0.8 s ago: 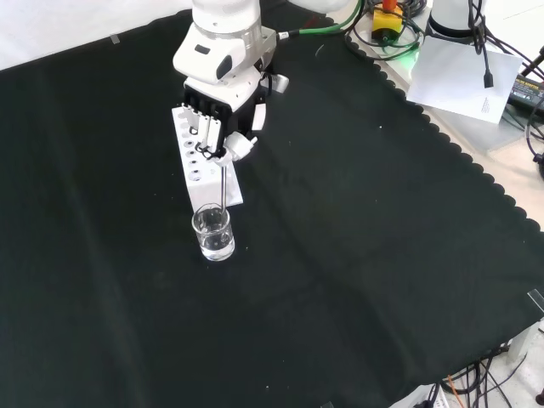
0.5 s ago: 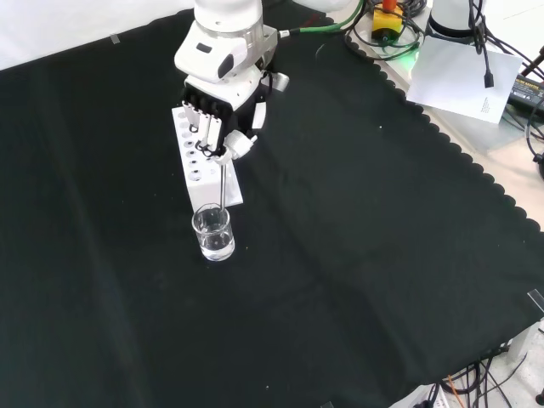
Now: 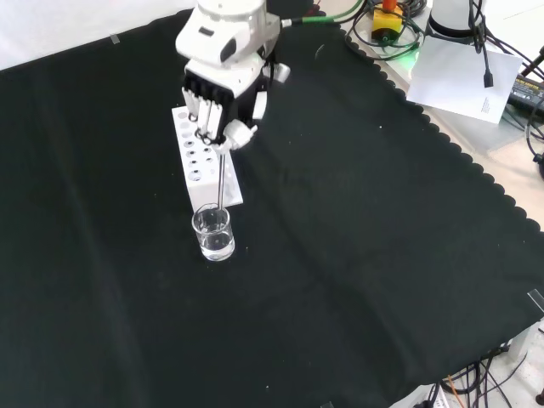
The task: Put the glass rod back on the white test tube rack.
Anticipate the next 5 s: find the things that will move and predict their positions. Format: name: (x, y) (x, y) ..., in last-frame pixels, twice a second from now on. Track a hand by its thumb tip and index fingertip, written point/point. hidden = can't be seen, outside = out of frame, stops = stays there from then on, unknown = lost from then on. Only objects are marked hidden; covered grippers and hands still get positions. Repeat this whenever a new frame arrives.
glass rod: (221, 194) (211, 156) (200, 120) (191, 86) (181, 52) (180, 55) (181, 67) (182, 76) (182, 79) (182, 83) (182, 92)
white five-fingered robot hand: (229, 145)/(218, 150) (220, 105)/(209, 109) (211, 67)/(199, 69) (200, 37)/(188, 38) (189, 6)/(177, 6) (187, 9)/(174, 10) (186, 21)/(174, 22) (187, 30)/(175, 32) (186, 33)/(174, 35) (184, 38)/(172, 40) (183, 48)/(171, 51)

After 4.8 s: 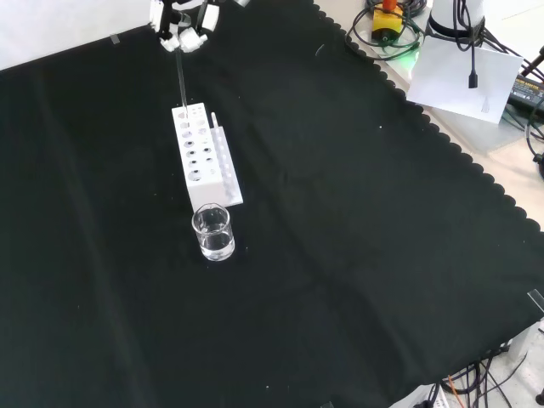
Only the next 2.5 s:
glass rod: (183, 88) (181, 96) (180, 104) (179, 110) stops
white five-fingered robot hand: (184, 44)/(172, 47) (182, 54)/(170, 57) (180, 64)/(168, 66) (178, 72)/(166, 74) (177, 72)/(162, 75) (181, 70)/(158, 73)

